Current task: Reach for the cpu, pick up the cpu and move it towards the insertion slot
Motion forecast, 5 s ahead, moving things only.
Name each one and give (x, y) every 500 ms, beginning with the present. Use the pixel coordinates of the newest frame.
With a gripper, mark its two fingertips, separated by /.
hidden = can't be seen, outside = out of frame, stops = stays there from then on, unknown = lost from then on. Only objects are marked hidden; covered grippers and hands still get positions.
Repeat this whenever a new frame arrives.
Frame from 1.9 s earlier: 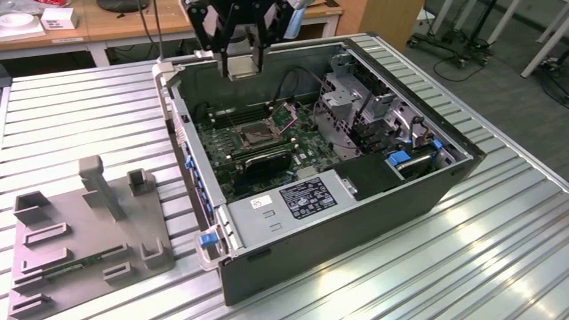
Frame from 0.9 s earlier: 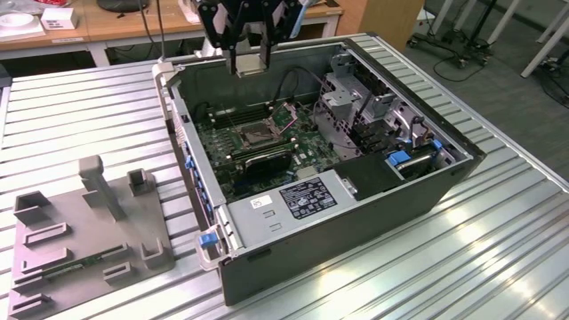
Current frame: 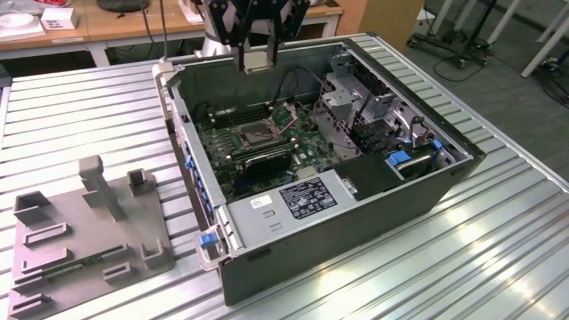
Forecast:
silver square CPU: (257, 61) (260, 60) (262, 60) (262, 60) (263, 59) (265, 58) (267, 57) (268, 56) stops
gripper: (348, 113)/(322, 116) (351, 112)/(325, 114) (353, 112)/(327, 114) (353, 112)/(327, 114) (353, 112)/(327, 114) (355, 111)/(329, 113) (358, 110)/(332, 112) (359, 109)/(334, 111) stops

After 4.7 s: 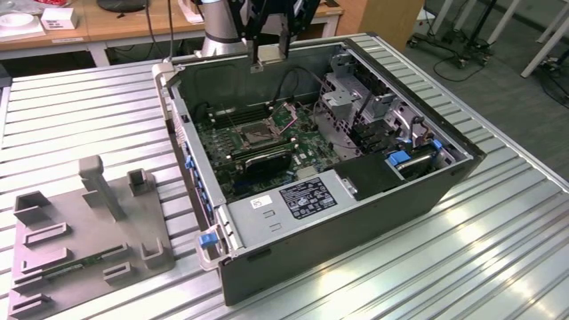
silver square CPU: (270, 54) (272, 53) (274, 52) (276, 52) (278, 52) (280, 52) stops
gripper: (360, 107)/(335, 109) (361, 106)/(336, 108) (364, 106)/(339, 108) (365, 105)/(341, 107) (367, 104)/(343, 106) (369, 104)/(345, 106) stops

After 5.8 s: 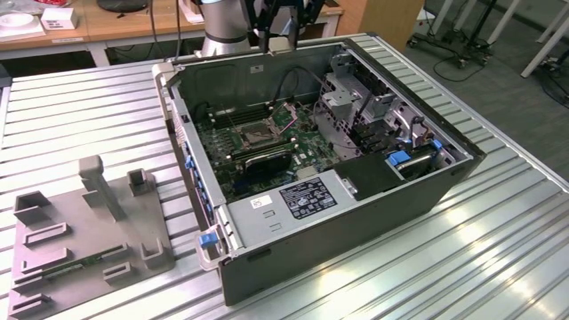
silver square CPU: (279, 45) (277, 43) (276, 42) (274, 40) (272, 38) (271, 36) (271, 36) (269, 35) (267, 34) stops
gripper: (369, 97)/(345, 98) (367, 94)/(343, 95) (365, 91)/(341, 93) (363, 88)/(340, 90) (361, 86)/(338, 88) (361, 85)/(338, 87) (361, 85)/(338, 87) (360, 84)/(337, 86) (357, 81)/(334, 82) (355, 79)/(333, 81) (353, 78)/(331, 79)

